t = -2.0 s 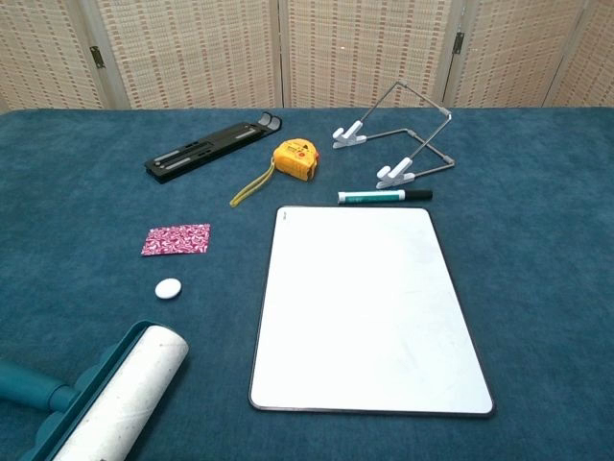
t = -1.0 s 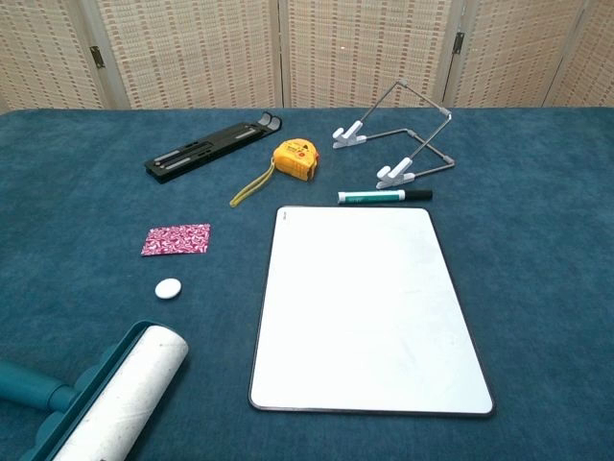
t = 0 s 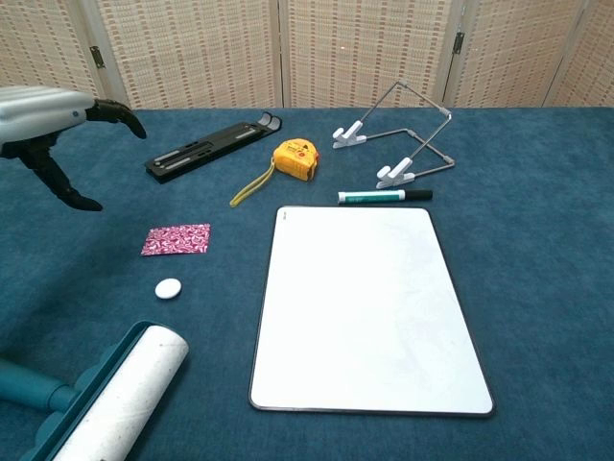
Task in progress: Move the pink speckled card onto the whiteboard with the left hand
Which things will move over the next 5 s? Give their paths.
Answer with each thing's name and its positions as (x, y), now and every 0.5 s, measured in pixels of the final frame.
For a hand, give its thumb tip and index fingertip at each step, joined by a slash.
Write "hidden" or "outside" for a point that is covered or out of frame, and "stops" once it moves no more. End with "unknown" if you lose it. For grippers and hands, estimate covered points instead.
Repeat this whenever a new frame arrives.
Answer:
pink patterned card: (177, 239) (177, 239) (177, 239) (177, 239) (177, 240) (188, 238) (243, 222) (306, 232) (323, 261) (326, 267) (326, 267)
left robot hand: (100, 207)/(144, 136) (142, 238)/(177, 184) (165, 255)/(194, 211) (163, 259)/(187, 219) (165, 258)/(185, 225) (177, 255)/(195, 222) (225, 241)/(252, 204) (288, 248)/(318, 207) (305, 264)/(342, 215) (263, 252)/(294, 216) (196, 269)/(228, 235)

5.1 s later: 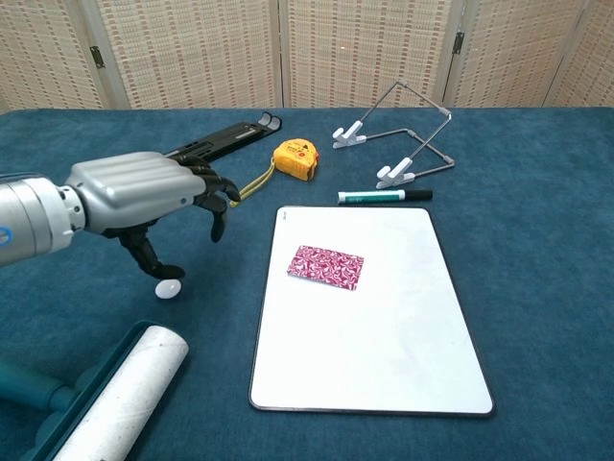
white round magnet: (168, 288) (168, 288) (168, 288) (168, 288) (166, 287) (196, 252) (273, 241) (327, 250) (332, 256) (333, 264) (333, 264)
left robot hand: (182, 274)/(215, 240) (159, 296)/(187, 267) (158, 300)/(183, 274) (159, 301)/(180, 279) (159, 299)/(178, 279) (187, 263)/(206, 244) (267, 253)/(284, 232) (320, 261)/(338, 242) (326, 268)/(342, 249) (306, 252)/(337, 212) (203, 205)/(229, 152)

